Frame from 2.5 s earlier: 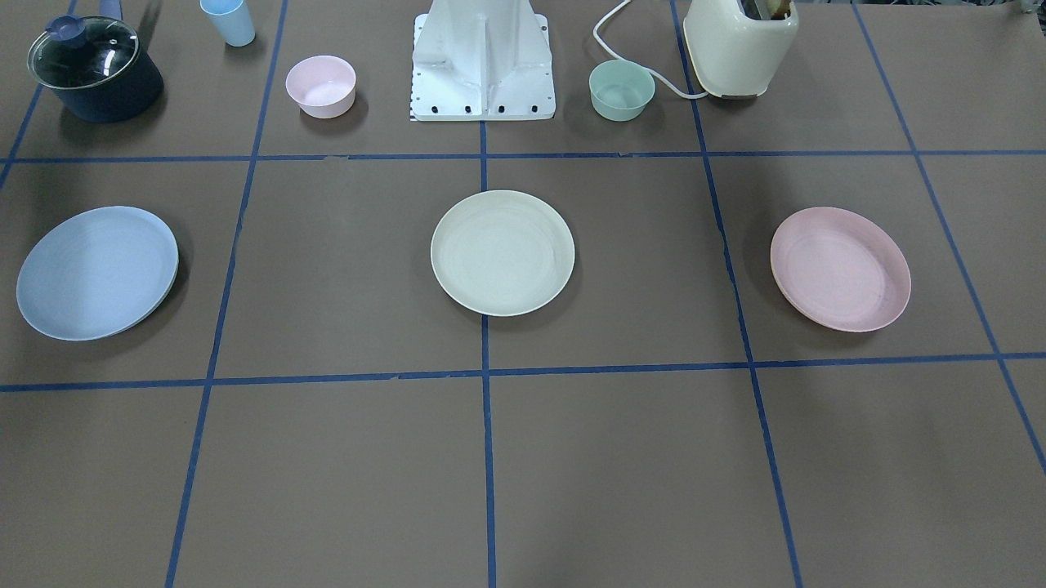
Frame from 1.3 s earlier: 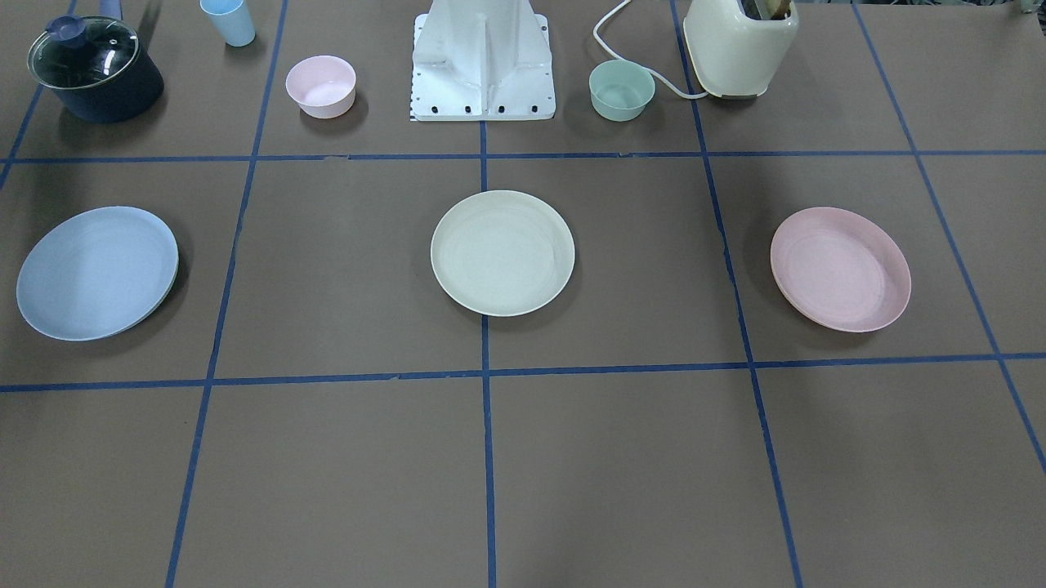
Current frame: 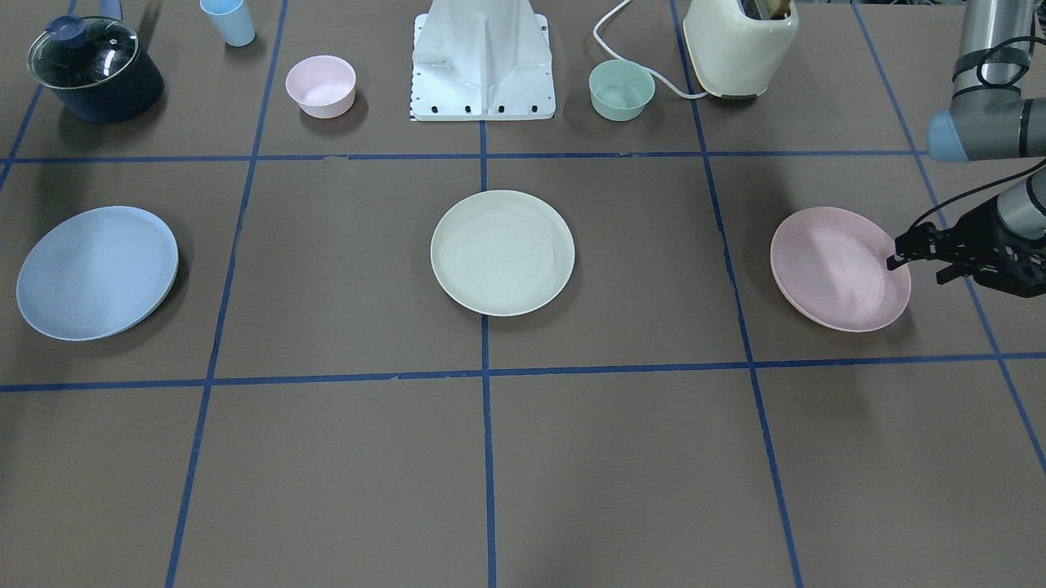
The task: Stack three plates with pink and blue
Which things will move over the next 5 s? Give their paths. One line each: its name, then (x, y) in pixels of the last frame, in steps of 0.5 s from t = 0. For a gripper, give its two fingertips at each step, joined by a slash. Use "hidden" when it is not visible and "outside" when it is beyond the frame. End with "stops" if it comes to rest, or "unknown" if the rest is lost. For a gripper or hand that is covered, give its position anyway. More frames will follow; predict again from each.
pink plate: (840, 269) (823, 269) (805, 269) (726, 254) (616, 235) (575, 241) (534, 246) (503, 250) stops
robot's left gripper: (937, 279)/(889, 265) (914, 276)/(872, 263) (885, 272)/(878, 270) (821, 267)/(819, 267) (637, 215)/(634, 215) (572, 218)/(570, 218) (580, 231)/(554, 228) (603, 228)/(553, 217) (618, 227)/(567, 215) stops
robot's right gripper: outside outside outside outside outside outside outside (12, 247)/outside (34, 271)/outside (46, 280)/outside (49, 292)/(28, 297)

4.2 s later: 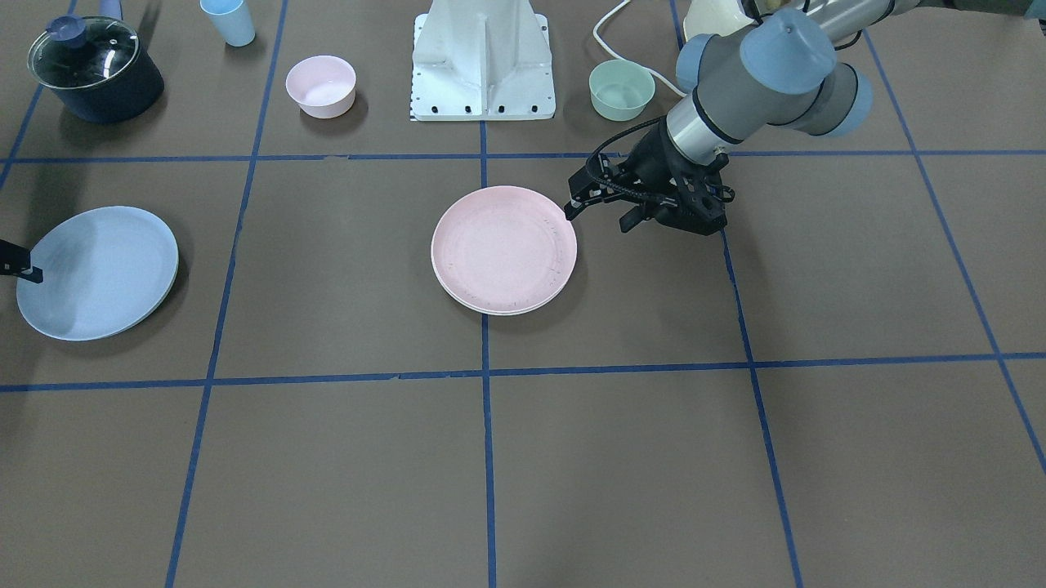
blue plate: (96, 273) (103, 272) (117, 275) (168, 282) (308, 269) (449, 257) (496, 234) (503, 236) (503, 244) stops
robot's left gripper: (619, 228)/(569, 216) (623, 227)/(572, 215) (624, 223)/(574, 210) (624, 212)/(573, 198) (636, 210)/(585, 194) (656, 214)/(604, 196) (662, 215)/(611, 197) (661, 214)/(610, 197) (664, 216)/(613, 199) (716, 232)/(665, 215) (874, 259)/(815, 240)
robot's right gripper: (40, 276)/outside (48, 284)/(4, 297) (46, 294)/(41, 296) (76, 283)/(73, 284) (215, 274)/(213, 274) (388, 241)/(386, 241) (438, 213)/(436, 213) (444, 216)/(440, 215) (422, 233)/(389, 228) (275, 280)/(227, 270) (57, 301)/outside

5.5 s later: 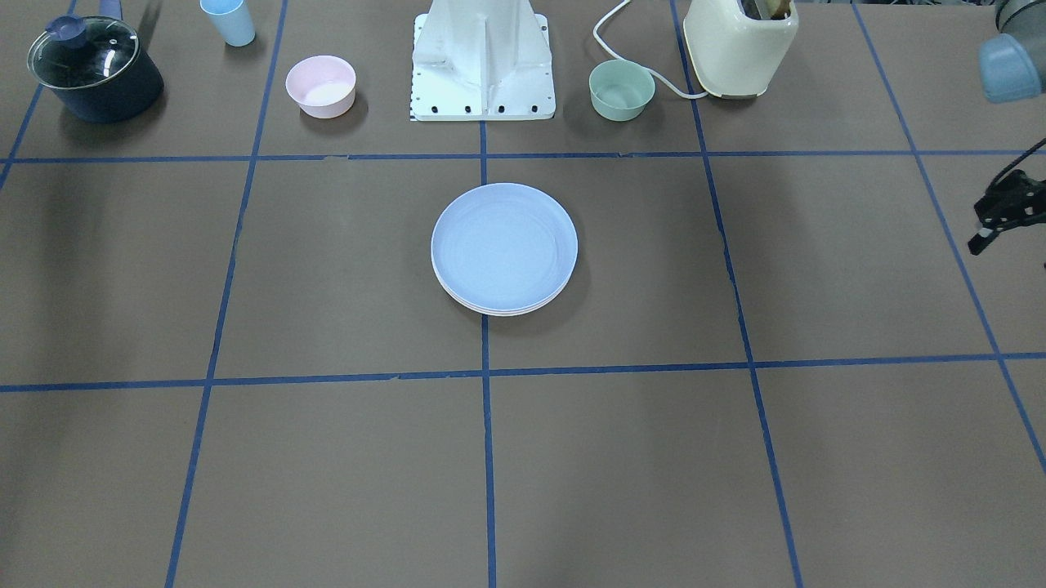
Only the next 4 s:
robot's left gripper: (1044, 272)/(974, 252) outside outside outside outside outside outside outside outside

